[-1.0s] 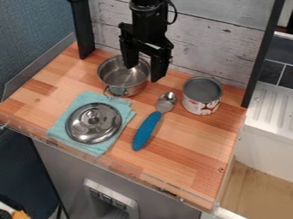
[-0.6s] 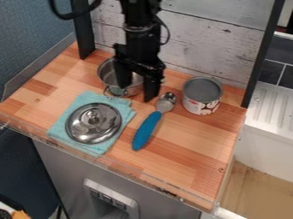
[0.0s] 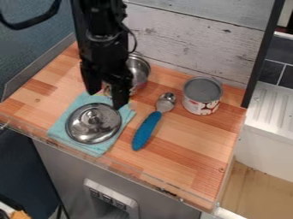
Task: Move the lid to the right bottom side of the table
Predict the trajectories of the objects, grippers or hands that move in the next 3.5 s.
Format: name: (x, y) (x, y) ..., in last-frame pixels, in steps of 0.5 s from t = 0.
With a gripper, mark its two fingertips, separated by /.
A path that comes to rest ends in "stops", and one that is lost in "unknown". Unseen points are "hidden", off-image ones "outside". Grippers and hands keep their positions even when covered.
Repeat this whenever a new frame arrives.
round steel lid: (93, 123) (93, 123) (92, 122) (124, 119) (155, 116) (186, 154) (184, 156) (184, 156)
small steel pot: (124, 75) (124, 75) (124, 75) (127, 75) (130, 75) stops
black robot gripper: (93, 93)/(118, 108) (81, 109)/(103, 121) (85, 119)/(92, 122) (120, 118)/(128, 123) (155, 116)/(163, 123) (182, 151)/(191, 156) (179, 154)/(189, 159) (171, 122)/(197, 146)

